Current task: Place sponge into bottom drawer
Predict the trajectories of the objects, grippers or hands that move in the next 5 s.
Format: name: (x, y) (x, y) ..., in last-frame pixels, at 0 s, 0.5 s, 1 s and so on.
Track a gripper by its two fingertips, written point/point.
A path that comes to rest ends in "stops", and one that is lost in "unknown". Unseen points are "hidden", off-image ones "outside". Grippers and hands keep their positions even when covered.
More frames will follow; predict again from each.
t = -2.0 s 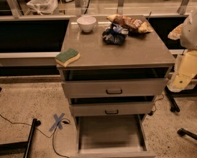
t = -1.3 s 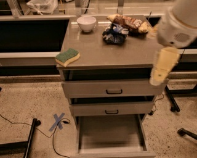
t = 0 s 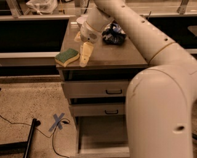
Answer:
green and yellow sponge: (67, 57) (67, 57) (67, 57) (66, 57) (65, 57) (75, 51) (95, 48) (121, 59) (128, 62) stops
robot gripper: (83, 65)/(76, 40) (76, 64)/(70, 42) (72, 66)/(66, 48) (71, 64)/(65, 50) (70, 63)/(65, 52) (81, 57)/(75, 45) (99, 54)/(95, 41) (123, 66)/(121, 53) (130, 69)/(128, 56) stops

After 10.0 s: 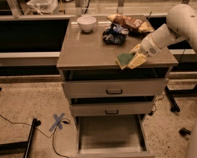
robot gripper: (129, 67)/(129, 54) (129, 67)/(129, 54) (129, 68)/(129, 54) (131, 72)/(131, 53) (135, 75)/(137, 54) (139, 77)/(141, 55) (144, 82)/(147, 46) (145, 81)/(149, 42) (142, 80)/(145, 44) (136, 77)/(139, 49) (130, 75)/(132, 54)

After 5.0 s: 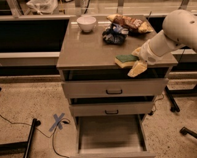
green and yellow sponge: (127, 61) (125, 64) (128, 58) (141, 71) (139, 85) (131, 100) (125, 113) (125, 115) (128, 122) (127, 130) (126, 133)
robot gripper: (130, 75)/(132, 54) (129, 72)/(129, 59) (132, 66)/(133, 54) (145, 79)/(148, 68) (143, 93)/(146, 82) (133, 108)/(137, 97) (127, 120)/(131, 109) (128, 122)/(131, 111) (129, 128)/(132, 119) (128, 136)/(131, 127) (127, 139)/(130, 131)

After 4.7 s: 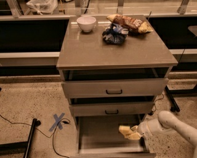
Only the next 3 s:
green and yellow sponge: (127, 132) (126, 134) (124, 132) (121, 130) (119, 129) (117, 130) (116, 131)
robot gripper: (128, 138)/(131, 129) (126, 140)/(130, 132) (124, 139)/(128, 132) (120, 136)/(125, 129) (118, 135)/(123, 129) (118, 136)/(122, 129) (119, 140)/(122, 131)

